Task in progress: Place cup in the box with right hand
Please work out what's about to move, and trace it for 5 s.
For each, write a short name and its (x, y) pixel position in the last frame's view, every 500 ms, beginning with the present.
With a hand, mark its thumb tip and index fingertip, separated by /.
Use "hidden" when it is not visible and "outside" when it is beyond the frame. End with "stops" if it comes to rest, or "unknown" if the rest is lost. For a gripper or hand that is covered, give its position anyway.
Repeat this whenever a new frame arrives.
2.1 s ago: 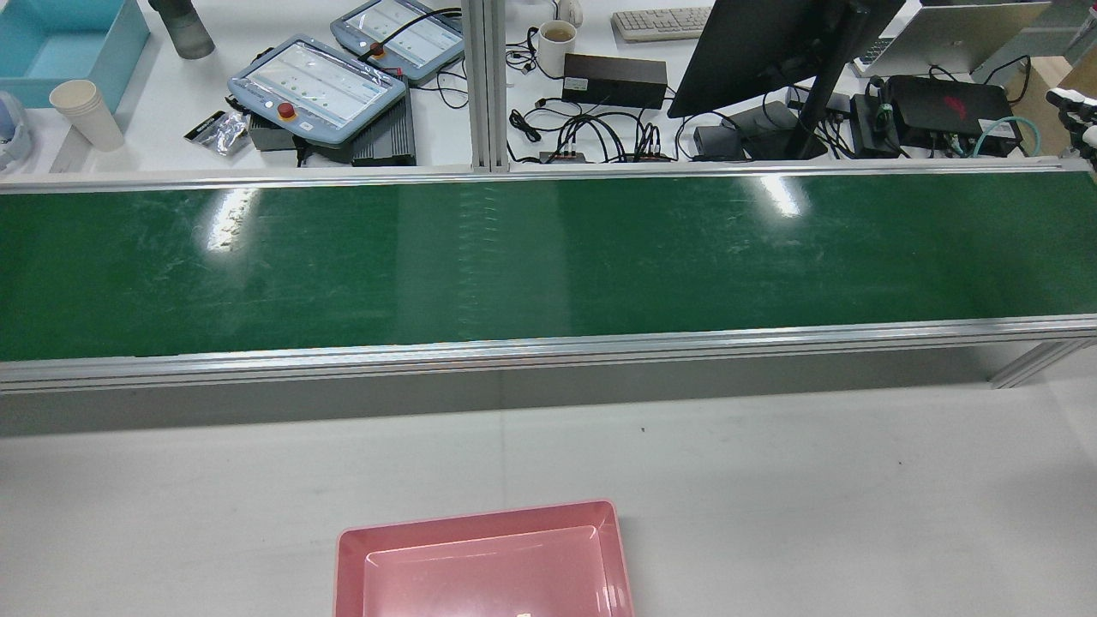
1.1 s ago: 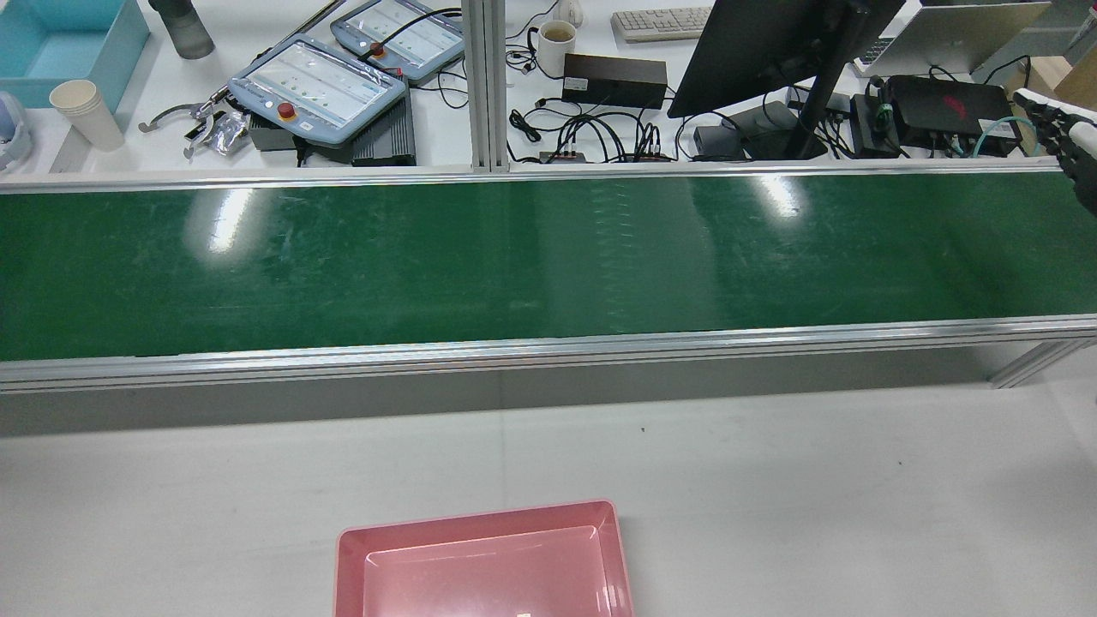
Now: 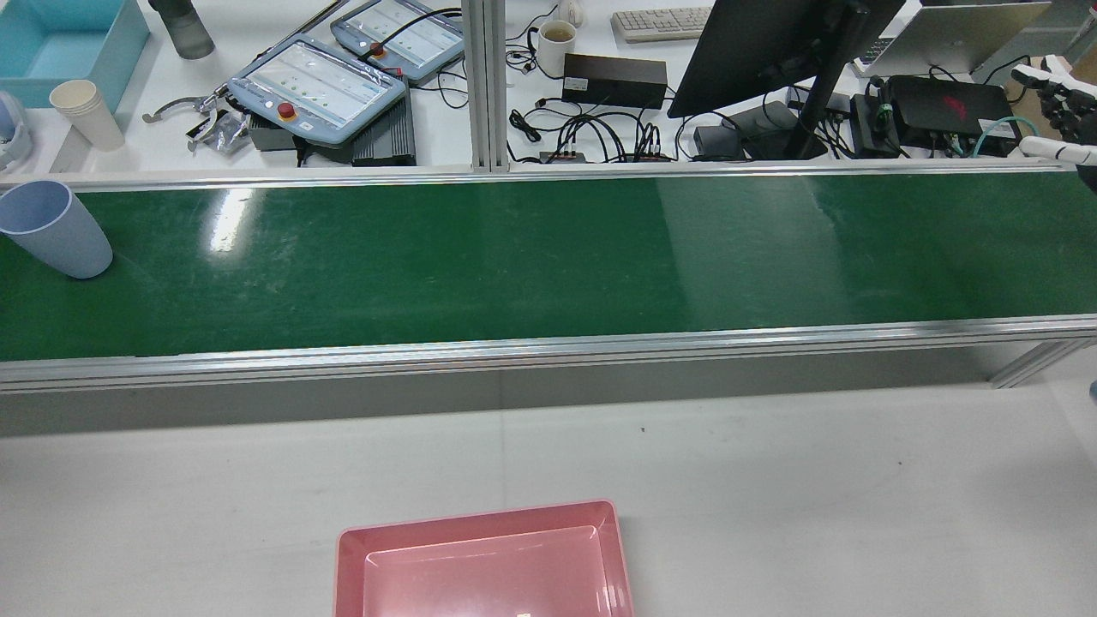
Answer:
light blue plastic cup: (55, 228) (125, 226) (202, 223) (279, 221) (351, 218) (424, 216) (499, 214) (574, 213) (641, 210) (709, 209) (774, 208)
right robot hand: (1022, 146)/(1013, 72) (1010, 150)/(993, 83) (983, 165)/(968, 102) (971, 184)/(954, 126) (966, 189)/(949, 131) (964, 189)/(946, 131) (956, 188)/(944, 119) (948, 187)/(941, 105) (931, 205)/(921, 126) (926, 207)/(910, 136) (916, 214)/(898, 144)

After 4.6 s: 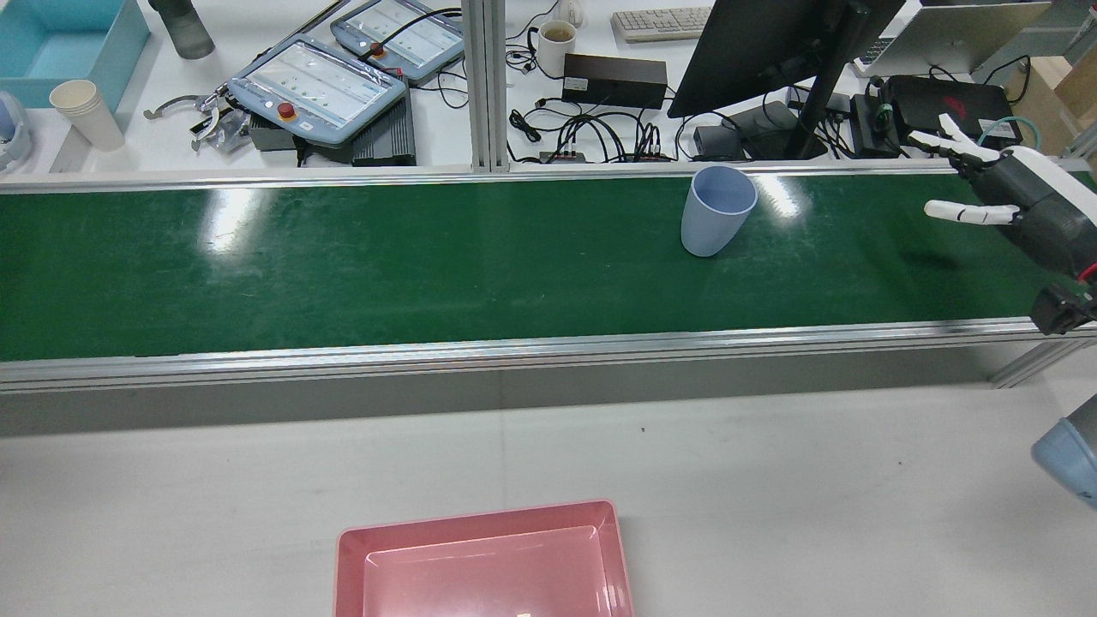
light blue plastic cup: (718, 209) (782, 208) (847, 207) (901, 206) (927, 199) (854, 238) (756, 291) (658, 343) (594, 412) (542, 487) (490, 562)
right robot hand: (926, 207)/(908, 137) (915, 216)/(896, 145) (904, 224)/(884, 153) (895, 225)/(877, 167) (898, 221)/(880, 175) (825, 269)/(800, 218) (730, 333)/(696, 271) (635, 396)/(593, 324) (585, 466)/(533, 364) (551, 538)/(489, 400) (517, 610)/(445, 436)

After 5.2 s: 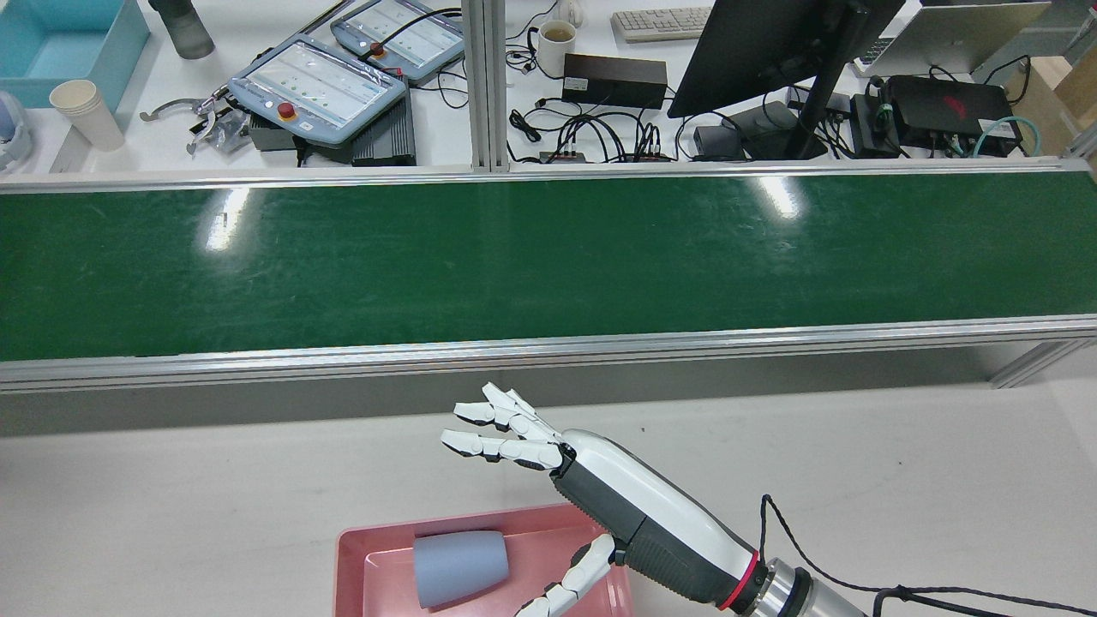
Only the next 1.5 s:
right robot hand: (518, 615)/(442, 439) (627, 368)/(560, 275) (864, 201)/(840, 107) (1051, 164)/(1029, 89)

